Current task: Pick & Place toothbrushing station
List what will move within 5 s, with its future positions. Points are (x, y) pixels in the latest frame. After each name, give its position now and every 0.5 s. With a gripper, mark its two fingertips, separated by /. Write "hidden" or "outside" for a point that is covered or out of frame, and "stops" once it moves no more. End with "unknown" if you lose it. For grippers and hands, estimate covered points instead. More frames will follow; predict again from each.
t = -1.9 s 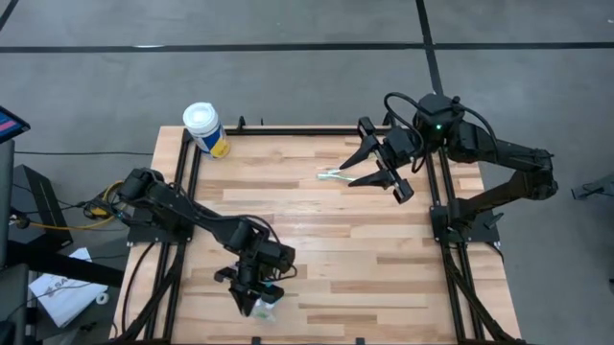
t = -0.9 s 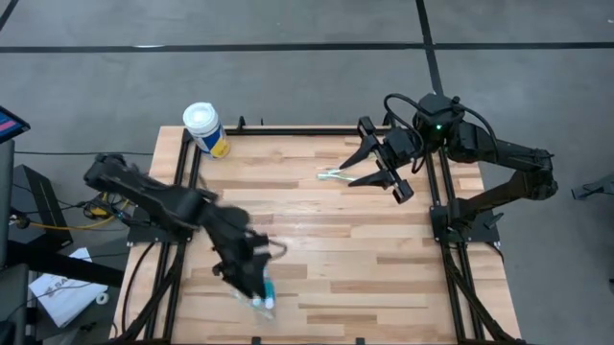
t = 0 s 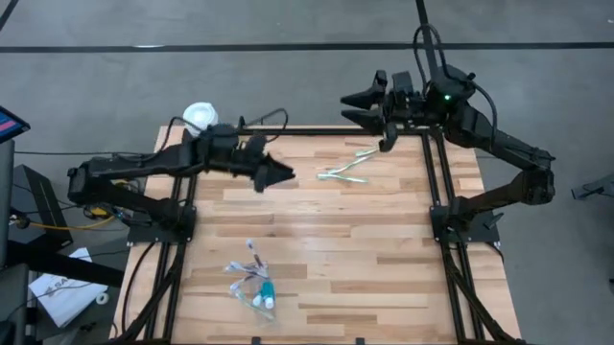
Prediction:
green wrapped toothbrush: (342, 178) (342, 178) (342, 178) (342, 178) (342, 178) (342, 178) (341, 178) (337, 179) (333, 179) (298, 205) (241, 249)
robot's left gripper: (293, 171)/(294, 176) (312, 152)/(312, 156) (321, 168)/(323, 175) (316, 171)/(318, 180) (314, 174)/(316, 184) (324, 172)/(327, 182) (321, 172)/(323, 182) (322, 176)/(322, 177) (324, 181)/(324, 181) (277, 179)/(277, 179) (218, 240)/(218, 240)
robot's right gripper: (341, 113)/(340, 102) (342, 99)/(342, 91) (346, 103)/(345, 95) (352, 103)/(350, 95) (352, 103)/(350, 95) (352, 108)/(350, 100) (353, 111)/(350, 104) (353, 111)/(350, 104) (354, 113)/(351, 106) (357, 112)/(353, 104) (361, 102)/(357, 95)

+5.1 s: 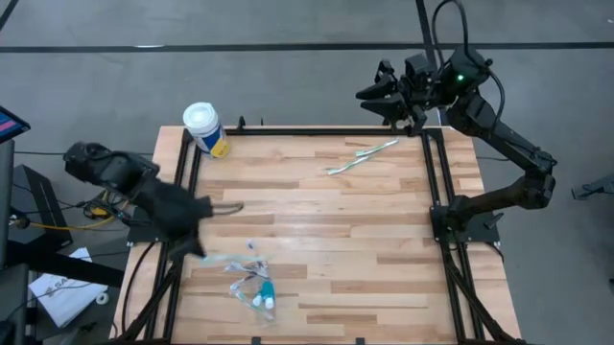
green wrapped toothbrush: (229, 258) (232, 277) (235, 297) (240, 312) (253, 310) (259, 307) (260, 305) (259, 305) (262, 303) (271, 302) (276, 305)
robot's left gripper: (205, 255)/(205, 255) (173, 297)/(173, 297) (193, 314)/(193, 314) (219, 308)/(219, 308) (236, 305)/(236, 305) (251, 299)/(251, 299) (245, 296)/(245, 296) (235, 298)/(235, 298) (247, 294)/(247, 294) (272, 292)/(272, 292) (273, 297)/(273, 297)
robot's right gripper: (360, 104)/(356, 96) (354, 114)/(350, 106) (353, 123)/(348, 114) (353, 127)/(348, 118) (354, 131)/(349, 121) stops

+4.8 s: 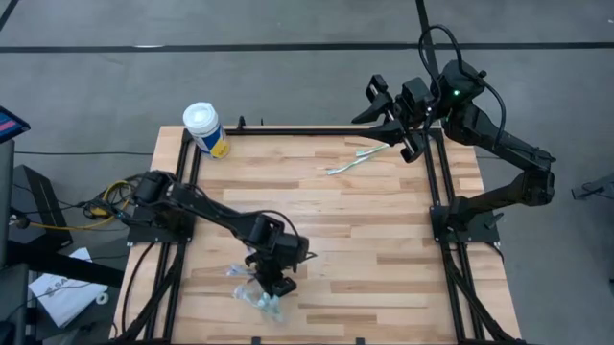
green wrapped toothbrush: (349, 165) (349, 165) (349, 165) (349, 165) (349, 165) (349, 165) (349, 165) (349, 165) (348, 165) (344, 160) (335, 147)
robot's left gripper: (271, 298)/(271, 298) (279, 299)/(281, 301) (292, 302)/(298, 307) (324, 241)/(326, 246) (320, 157)/(321, 162) (298, 110)/(298, 115) (287, 97)/(287, 102) (289, 115)/(289, 119) stops
robot's right gripper: (358, 132)/(352, 122) (358, 132)/(352, 123) (358, 133)/(352, 123) (360, 112)/(356, 102) (362, 75)/(364, 68) (354, 116)/(357, 112) (369, 130)/(371, 126) (364, 144)/(366, 140) (366, 147)/(369, 143) (364, 155)/(366, 152) (355, 148)/(355, 148)

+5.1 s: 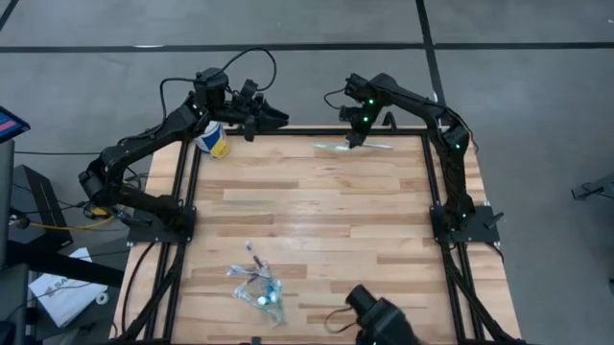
green wrapped toothbrush: (333, 147) (325, 160) (319, 156) (324, 148) (321, 99) (311, 72) (291, 77) (283, 76) (284, 69) (283, 65) (281, 71)
robot's left gripper: (289, 117)/(288, 122) (289, 114)/(288, 120) (295, 120)/(295, 124) (308, 129)/(311, 130) (282, 50)/(278, 48) (281, 50)/(277, 47) (280, 49)/(274, 46) (260, 43)/(256, 38) (282, 56)/(277, 49) (284, 49)/(278, 41) (291, 54)/(284, 47)
robot's right gripper: (351, 148)/(351, 148) (338, 159)/(338, 159) (335, 161)/(335, 161) (338, 152)/(338, 152) (338, 85)/(338, 85) (308, 86)/(308, 86) (284, 96)/(284, 96) (290, 82)/(290, 82) (289, 80)/(289, 80) (288, 83)/(288, 83) (286, 88)/(286, 88)

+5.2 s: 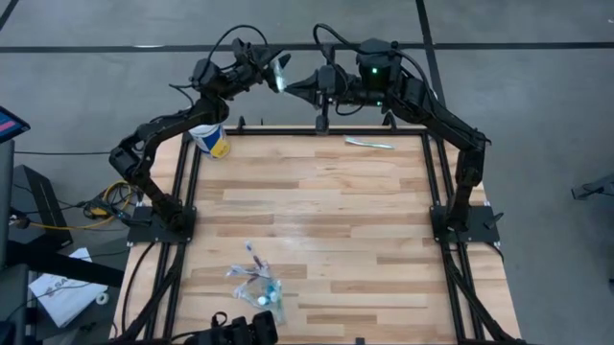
green wrapped toothbrush: (279, 75) (281, 72) (283, 65) (280, 67) (272, 98) (275, 155) (284, 203) (279, 248) (274, 274) (274, 288) (274, 302)
robot's left gripper: (290, 54)/(284, 47) (289, 52)/(285, 48) (282, 47)/(280, 44) (279, 46)/(279, 46) (270, 70)/(270, 70) (283, 138)/(283, 138) (288, 184)/(288, 185) (287, 229)/(287, 229) (281, 278)/(281, 278) (282, 294)/(282, 294) (288, 307)/(288, 307)
robot's right gripper: (286, 89)/(286, 89) (289, 81)/(289, 81) (293, 72)/(293, 72) (296, 66)/(296, 65) (314, 71)/(321, 54) (352, 43)/(360, 29) (353, 58)/(358, 45) (345, 78)/(348, 65) (348, 93)/(351, 80) (349, 102)/(351, 89) (349, 108)/(351, 95)

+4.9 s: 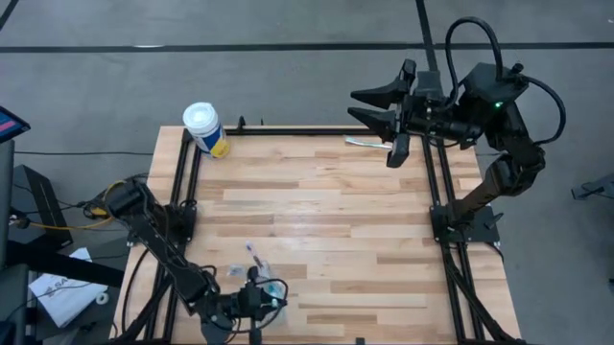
green wrapped toothbrush: (274, 300) (273, 310) (272, 318) (273, 322) stops
robot's left gripper: (287, 304)/(287, 304) (287, 316)/(287, 318) (292, 314)/(291, 333) (297, 292)/(294, 315) (302, 194)/(304, 210) (313, 163)/(316, 173) (332, 135)/(334, 145) (280, 74)/(284, 85) (282, 78)/(285, 88) stops
robot's right gripper: (349, 108)/(352, 95) (349, 111)/(351, 98) (350, 114)/(351, 101) (352, 106)/(354, 92) (350, 105)/(355, 93) (353, 99)/(358, 86) (371, 109)/(375, 101) (364, 126)/(369, 121) (350, 138)/(354, 134) (350, 130)/(354, 127) (345, 138)/(350, 135)

